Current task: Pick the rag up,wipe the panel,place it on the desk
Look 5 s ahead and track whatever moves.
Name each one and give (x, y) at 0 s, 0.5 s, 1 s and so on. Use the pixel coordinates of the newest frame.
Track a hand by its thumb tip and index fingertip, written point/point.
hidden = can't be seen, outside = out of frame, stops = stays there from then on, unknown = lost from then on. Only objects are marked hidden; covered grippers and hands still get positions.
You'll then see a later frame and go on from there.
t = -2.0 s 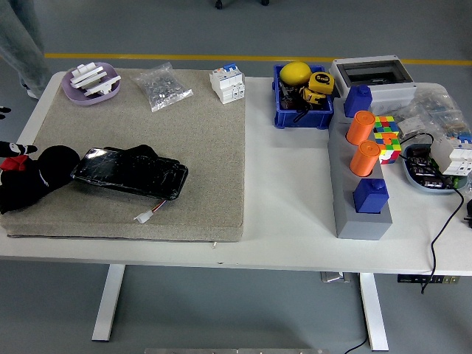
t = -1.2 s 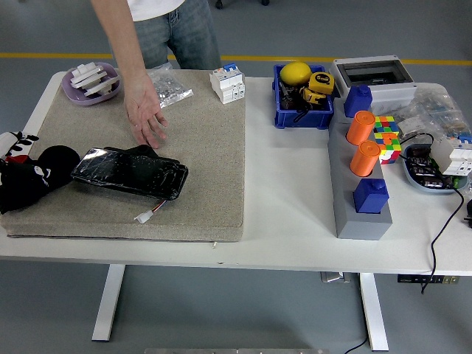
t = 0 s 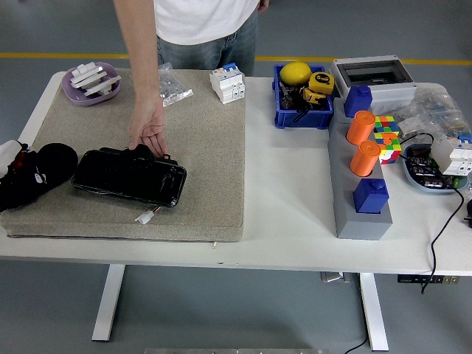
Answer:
black rag with red patch: (32, 176) (30, 169) (36, 153) (68, 161) (108, 169) (143, 178) (161, 183) (144, 175) (105, 170) (69, 168) (61, 169)
white and black robot hand: (44, 181)/(39, 156) (42, 174)/(39, 150) (46, 160)/(41, 136) (77, 166)/(75, 143) (117, 174)/(117, 150) (153, 186)/(156, 160) (171, 192)/(175, 166) (153, 184)/(155, 158) (114, 179)/(113, 153) (79, 176)/(76, 150) (71, 175)/(67, 150)

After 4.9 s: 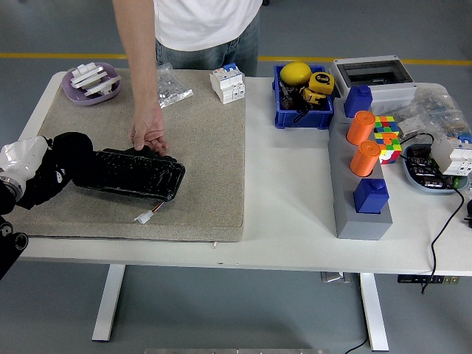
black rag with red patch: (54, 169) (90, 167) (139, 176) (155, 182) (153, 180) (117, 171) (79, 167) (62, 165) (84, 167) (122, 174) (153, 180)
white and black robot hand: (64, 176)/(60, 150) (100, 175)/(98, 149) (148, 186)/(151, 159) (164, 191)/(168, 164) (162, 190)/(165, 163) (126, 181)/(126, 154) (89, 175)/(86, 149) (72, 171)/(68, 146) (93, 174)/(92, 148) (130, 183)/(132, 156) (161, 190)/(164, 163)

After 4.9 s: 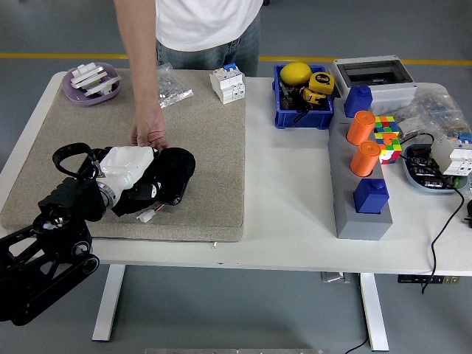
black rag with red patch: (153, 181) (153, 179) (135, 175) (97, 171) (61, 169) (36, 169) (30, 168) (32, 175) (34, 180) stops
white and black robot hand: (161, 190)/(164, 163) (161, 188)/(164, 161) (143, 184)/(145, 157) (106, 180)/(105, 153) (71, 177)/(67, 150) (48, 176)/(43, 150) (41, 173)/(35, 148) (43, 179)/(39, 153) (45, 184)/(41, 157) (44, 183)/(40, 157) (40, 174)/(37, 151)
human hand on the left: (142, 150)/(159, 154) (141, 150)/(158, 154) (139, 150)/(157, 154) (137, 149)/(155, 153) (137, 148)/(155, 153) (152, 70)/(158, 88) (77, 31)/(72, 41) outside outside outside outside
human hand on the right: outside outside outside outside (256, 6)/(257, 10) (257, 38)/(263, 41) outside outside outside outside outside

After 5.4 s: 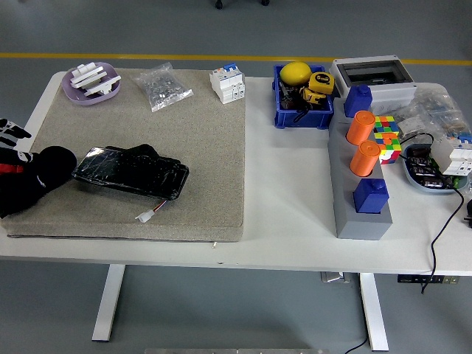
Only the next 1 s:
white and black robot hand: (38, 158)/(30, 136) (41, 135)/(28, 118) (35, 131)/(21, 115)

